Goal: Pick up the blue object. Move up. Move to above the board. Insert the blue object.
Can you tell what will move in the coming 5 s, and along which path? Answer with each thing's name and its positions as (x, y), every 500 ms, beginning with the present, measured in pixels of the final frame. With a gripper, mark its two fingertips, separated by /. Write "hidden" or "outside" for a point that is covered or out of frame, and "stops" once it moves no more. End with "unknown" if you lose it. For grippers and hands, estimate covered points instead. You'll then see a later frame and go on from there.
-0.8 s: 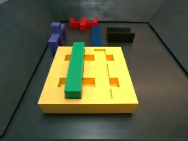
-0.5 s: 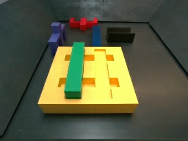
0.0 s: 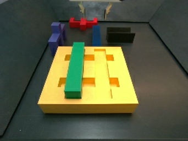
blue rectangular bar: (97, 38) (97, 38) (97, 38) (96, 38) (93, 38) (93, 39) (92, 39) (92, 35) (92, 15) hidden hidden
robot gripper: (84, 19)/(105, 20) (85, 33)/(104, 33) (85, 35)/(103, 35) (85, 37)/(102, 37) (88, 37)/(98, 37) (88, 37)/(97, 37) (87, 37)/(97, 38) (87, 33)/(97, 33) outside outside outside

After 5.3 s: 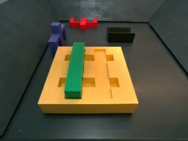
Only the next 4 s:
blue rectangular bar: hidden hidden (108, 4) (110, 24) (110, 50) (104, 65) (103, 69) stops
robot gripper: outside outside outside (98, 18)/(117, 17) (100, 45)/(118, 46) (95, 60)/(111, 60) (94, 65)/(110, 65) (94, 66)/(110, 65) (94, 67)/(110, 67)

